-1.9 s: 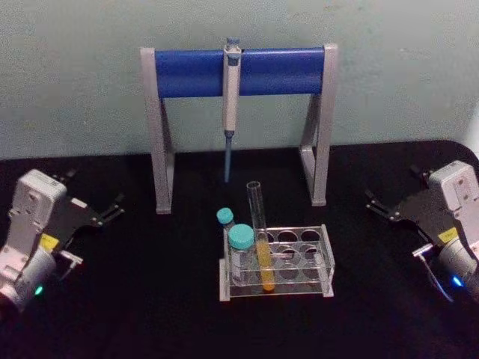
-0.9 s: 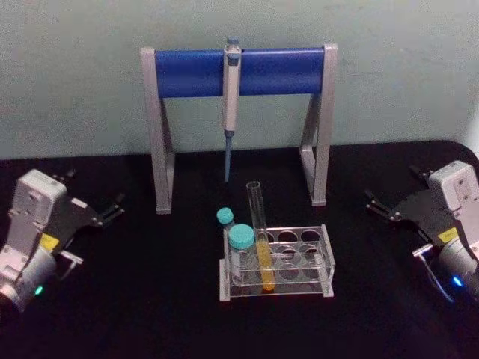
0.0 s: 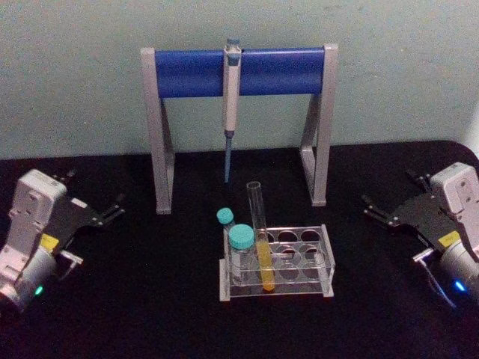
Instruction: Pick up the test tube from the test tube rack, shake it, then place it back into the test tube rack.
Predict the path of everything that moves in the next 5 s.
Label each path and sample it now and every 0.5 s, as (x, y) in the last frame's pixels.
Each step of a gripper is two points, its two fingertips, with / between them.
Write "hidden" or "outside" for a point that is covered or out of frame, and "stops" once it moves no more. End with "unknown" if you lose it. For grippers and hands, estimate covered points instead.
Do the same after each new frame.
robot's right gripper: (369, 196)/(411, 172) (338, 222)/(378, 196) (290, 235)/(326, 205) (258, 232)/(293, 200) (245, 220)/(279, 192) (239, 219)/(272, 190) (237, 225)/(269, 195) (237, 225)/(269, 195) (242, 219)/(264, 199) (250, 213)/(258, 206) (250, 213)/(258, 206)

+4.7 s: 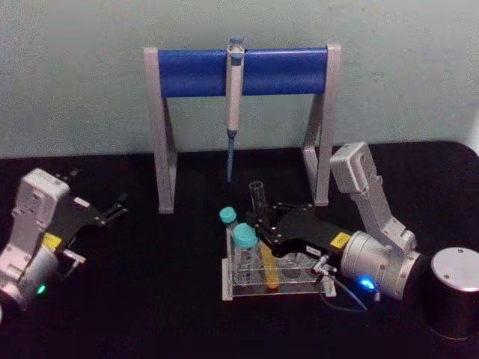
glass test tube with orange liquid: (264, 235) (262, 231) (264, 229) (273, 208) (286, 174) (298, 159) (308, 160) (301, 200) (278, 174) (289, 159) (318, 174)
robot's right gripper: (250, 213)/(258, 206) (251, 211)/(259, 203) (254, 208)/(263, 200) (261, 193)/(270, 185) (284, 148)/(293, 140) (279, 137)/(288, 130) (300, 137)/(310, 131) (296, 178)/(304, 170) (272, 150)/(281, 143) (284, 137)/(293, 130) (312, 150)/(321, 144)

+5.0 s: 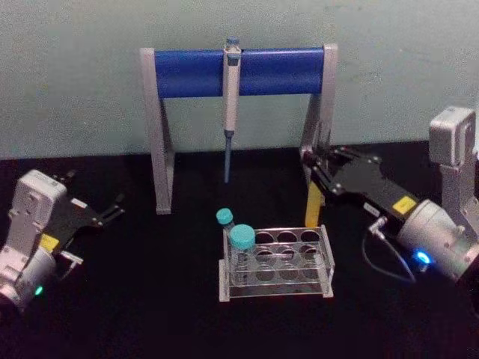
glass test tube with orange liquid: (318, 174) (282, 190) (282, 164) (295, 163) (314, 174) (301, 167) (288, 161) (284, 170) (282, 184) (279, 198) (272, 213)
robot's right gripper: (312, 150)/(321, 144) (275, 166)/(284, 159) (277, 140)/(286, 134) (292, 136)/(301, 130) (301, 162)/(310, 155) (268, 156)/(277, 149) (276, 137)/(285, 130) (280, 136)/(289, 130) (277, 149)/(285, 142) (266, 180)/(274, 171) (260, 193)/(268, 184)

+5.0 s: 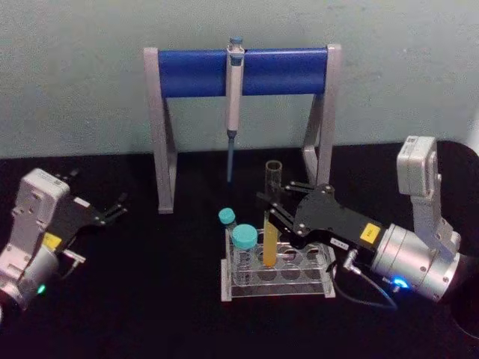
glass test tube with orange liquid: (272, 213) (270, 210) (268, 216) (266, 222) (264, 228) (265, 235) (266, 235) (260, 237) stops
robot's right gripper: (260, 193)/(268, 184) (262, 190)/(270, 181) (259, 191)/(266, 183) (257, 200)/(264, 191) (257, 210)/(264, 202) (256, 215)/(264, 207) (258, 215)/(265, 207) (252, 220)/(268, 203) (246, 228)/(275, 196) (246, 219)/(276, 185) (300, 153)/(340, 121)

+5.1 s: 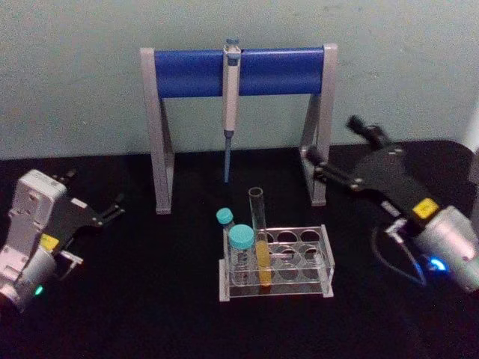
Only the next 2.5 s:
robot's right gripper: (318, 147)/(361, 118) (365, 191)/(412, 176) (349, 236)/(391, 222) (344, 241)/(385, 227) stops

